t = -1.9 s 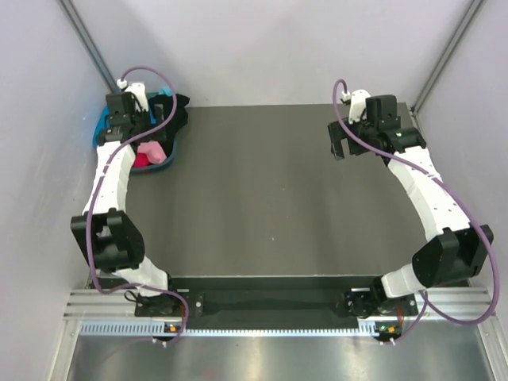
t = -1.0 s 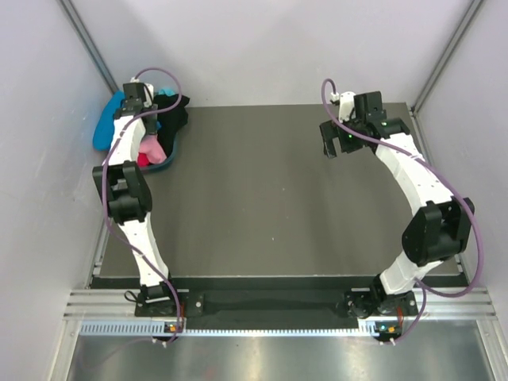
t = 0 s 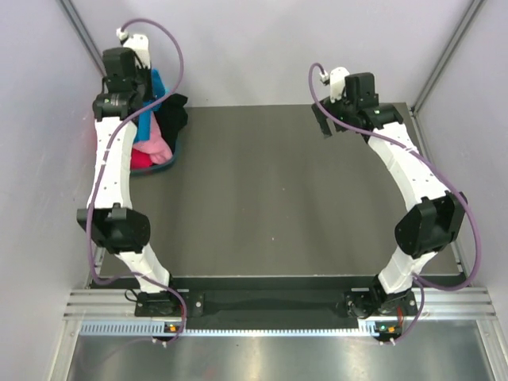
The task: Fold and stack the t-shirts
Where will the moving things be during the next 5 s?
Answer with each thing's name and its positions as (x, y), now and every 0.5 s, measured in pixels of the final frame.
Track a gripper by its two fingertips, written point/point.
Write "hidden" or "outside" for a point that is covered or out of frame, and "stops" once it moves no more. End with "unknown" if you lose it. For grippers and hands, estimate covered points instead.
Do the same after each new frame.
blue t-shirt: (143, 105) (263, 107) (286, 177) (297, 184) (298, 184) (300, 184) (294, 184) (304, 163) (316, 178) stops
robot's left gripper: (146, 87)/(146, 87) (232, 71)/(232, 71) (288, 150)/(288, 150) (254, 118)/(266, 121) (202, 167)/(212, 166) (192, 171)/(201, 168) (196, 161)/(204, 159) (202, 147)/(207, 146) (260, 174)/(263, 175) (272, 192)/(281, 195) (272, 192)/(279, 195)
robot's right gripper: (323, 127)/(350, 114) (338, 124)/(367, 108) (364, 156)/(395, 135) (323, 186)/(337, 161) (292, 209)/(299, 189) (287, 209)/(292, 194) (282, 158)/(282, 158) (345, 98)/(346, 98) (380, 146)/(380, 145) (378, 145)/(378, 145) (374, 151)/(374, 150)

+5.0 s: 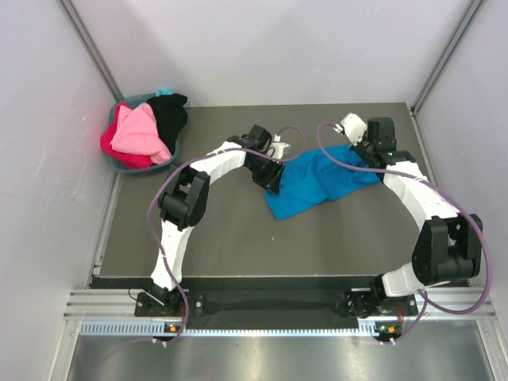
blue t-shirt: (316, 178) (317, 177) (322, 174) (326, 168) (319, 180) (319, 180) (319, 180) (313, 178) (302, 178) (300, 182) (302, 183)
robot's left gripper: (272, 192)/(279, 195) (273, 194)/(273, 194) (277, 153)/(277, 153) (272, 211)/(273, 215) (264, 182)/(269, 189) (263, 191)/(267, 198) (264, 191)/(266, 194) (258, 176)/(258, 176) (235, 109)/(235, 109) (245, 137)/(245, 137) (245, 142)/(245, 142)
robot's right gripper: (374, 151)/(374, 150) (372, 154)/(372, 154) (369, 134)/(369, 133) (388, 138)/(388, 138) (389, 147)/(389, 147) (389, 148)/(389, 148) (389, 148)/(389, 148) (388, 149)/(388, 149) (391, 142)/(392, 142) (383, 169)/(395, 165) (364, 163)/(371, 159)

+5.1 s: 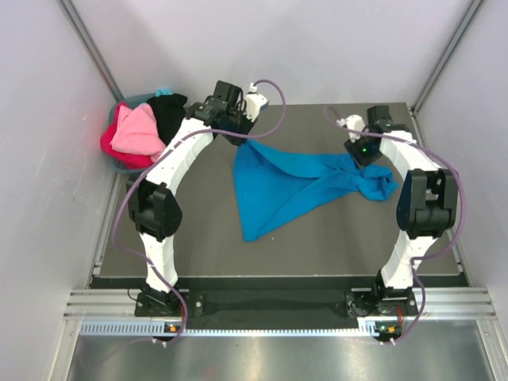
blue t-shirt: (302, 183) (302, 183) (302, 183) (304, 181) (306, 180) (306, 180) (306, 180) (306, 180) (306, 180) (310, 183) (319, 187)
robot's right gripper: (358, 167)/(365, 162) (358, 167)/(366, 162) (362, 169)/(366, 166) (375, 152)/(376, 152) (386, 136)/(394, 132) (354, 147)/(358, 144) (339, 164)/(342, 160) (345, 166)/(346, 164) (347, 166)/(347, 166) (341, 201)/(341, 200) (362, 170)/(367, 166)

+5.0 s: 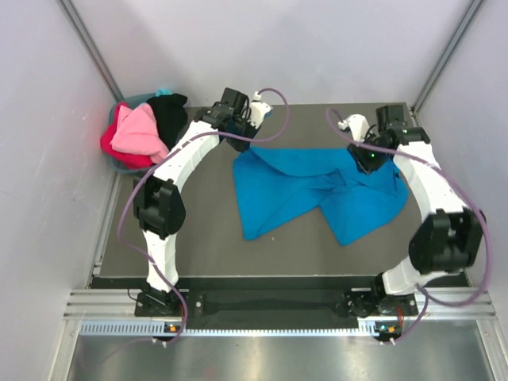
blue t-shirt: (319, 187) (319, 187) (319, 187) (319, 187) (319, 187) (319, 187) (319, 187) (319, 185) (315, 170) (335, 149) (329, 153)
robot's left gripper: (248, 149)/(248, 149) (247, 149)/(247, 149) (247, 150)/(247, 150) (247, 149)/(247, 149) (247, 151)/(247, 151) (247, 151)/(247, 151) (247, 151)/(247, 151) (242, 146)/(242, 146) (225, 102)/(225, 102) (203, 81)/(203, 81) (158, 86)/(158, 86)
robot's right gripper: (360, 171)/(366, 166) (387, 187)/(393, 184) (385, 189)/(390, 186) (382, 186)/(388, 184) (383, 188)/(389, 186) (381, 190)/(385, 188) (382, 190)/(383, 189) (393, 154)/(393, 154) (414, 92)/(414, 92) (455, 66)/(455, 65) (495, 96)/(496, 96)

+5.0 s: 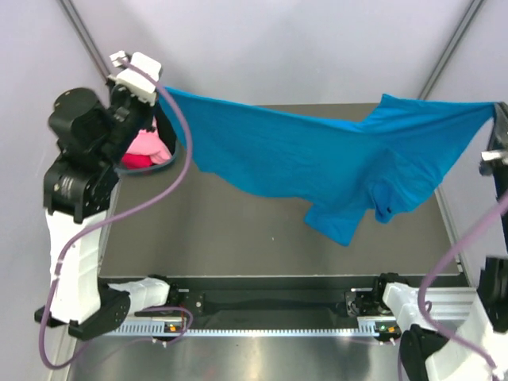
blue t-shirt: (329, 153) (327, 189) (306, 211) (302, 203) (301, 187) (301, 181) (301, 184) (300, 187) (299, 192) (299, 195) (299, 196)
robot's left gripper: (155, 86)/(155, 86) (128, 78)/(128, 78) (204, 118)/(204, 118) (226, 119)/(226, 119) (226, 113)/(226, 113) (228, 108)/(228, 108) (225, 108)/(225, 108) (222, 117)/(222, 117) (216, 124)/(216, 124) (218, 136)/(218, 136) (217, 153)/(217, 153)
robot's right gripper: (501, 98)/(502, 98) outside (435, 99)/(435, 98) (391, 116)/(391, 116) (384, 106)/(384, 106) (381, 101)/(381, 101) (383, 117)/(383, 117) (381, 134)/(382, 134) (381, 150)/(381, 150) (373, 169)/(373, 169) (373, 176)/(373, 176)

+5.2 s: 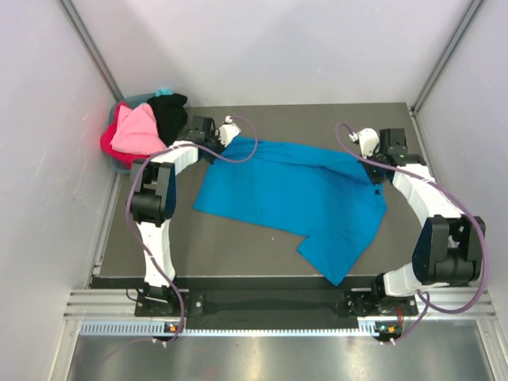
robot's left gripper: (216, 156)/(216, 156) (214, 156)/(214, 156) (205, 151)/(210, 156) (215, 134)/(215, 134) (218, 153)/(218, 153) (217, 156)/(217, 156) (217, 159)/(217, 159) (216, 158)/(217, 158) (213, 144)/(217, 147) (209, 145)/(213, 147) (209, 145)/(212, 147)
robot's right gripper: (373, 177)/(373, 177) (374, 180)/(374, 180) (365, 192)/(374, 186) (349, 174)/(354, 172) (337, 171)/(341, 168) (335, 175)/(337, 174) (328, 180)/(328, 180) (325, 193)/(327, 191) (365, 162)/(370, 160) (378, 164)/(383, 162) (379, 165)/(384, 164)

